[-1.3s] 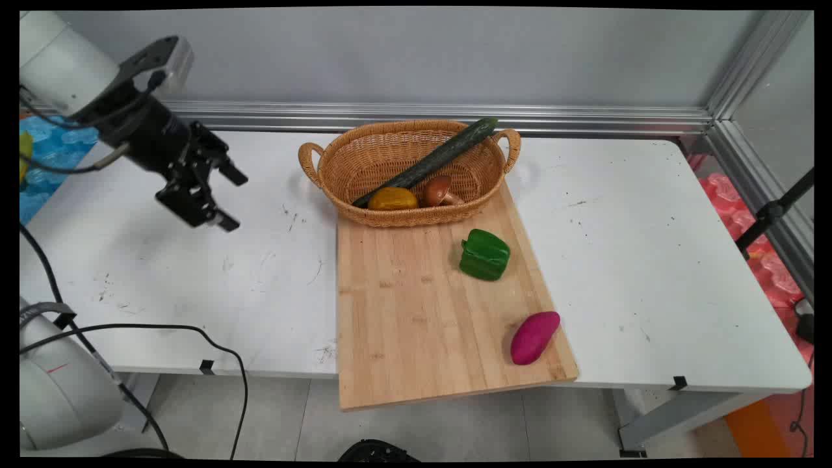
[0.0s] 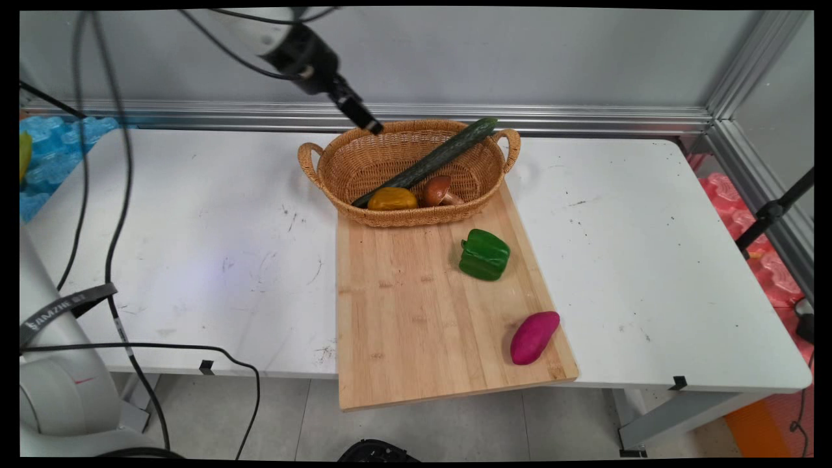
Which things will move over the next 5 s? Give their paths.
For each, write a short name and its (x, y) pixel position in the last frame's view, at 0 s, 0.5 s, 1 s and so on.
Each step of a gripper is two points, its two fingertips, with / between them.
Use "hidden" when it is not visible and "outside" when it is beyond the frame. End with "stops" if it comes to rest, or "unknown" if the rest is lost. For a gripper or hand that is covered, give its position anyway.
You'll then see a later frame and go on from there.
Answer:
long dark green cucumber: (429, 162) (429, 162) (429, 162) (428, 162) (424, 159) (420, 144) (415, 138) (411, 132) (394, 163) (373, 211) (388, 237)
robot gripper: (378, 133)/(373, 125) (420, 141)/(413, 130) (441, 155)/(429, 137) (456, 164)/(441, 142) (449, 159)/(439, 143) (444, 144)/(434, 128) (441, 143)/(431, 125) (438, 142)/(429, 121) (418, 178)/(411, 155) (392, 231)/(390, 207) (402, 256)/(404, 234)

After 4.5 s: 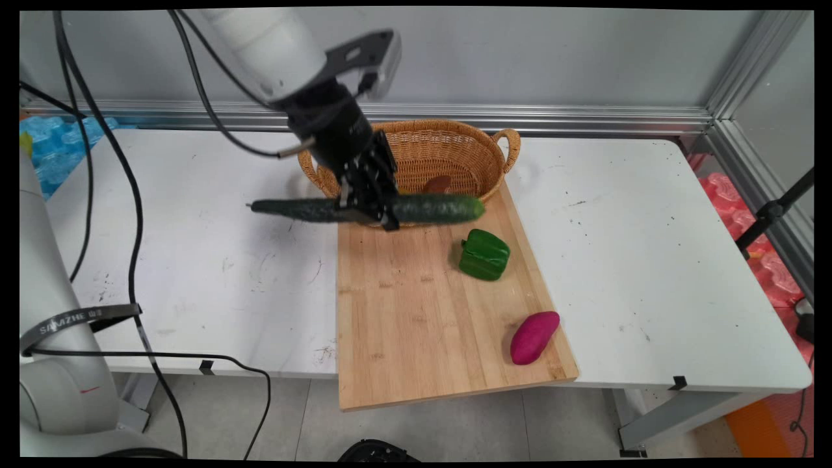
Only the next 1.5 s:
long dark green cucumber: (372, 209) (387, 236) (402, 262) (412, 279)
robot gripper: (391, 229)/(389, 205) (402, 255)/(403, 232) (412, 280)/(417, 259) (419, 298)/(426, 277)

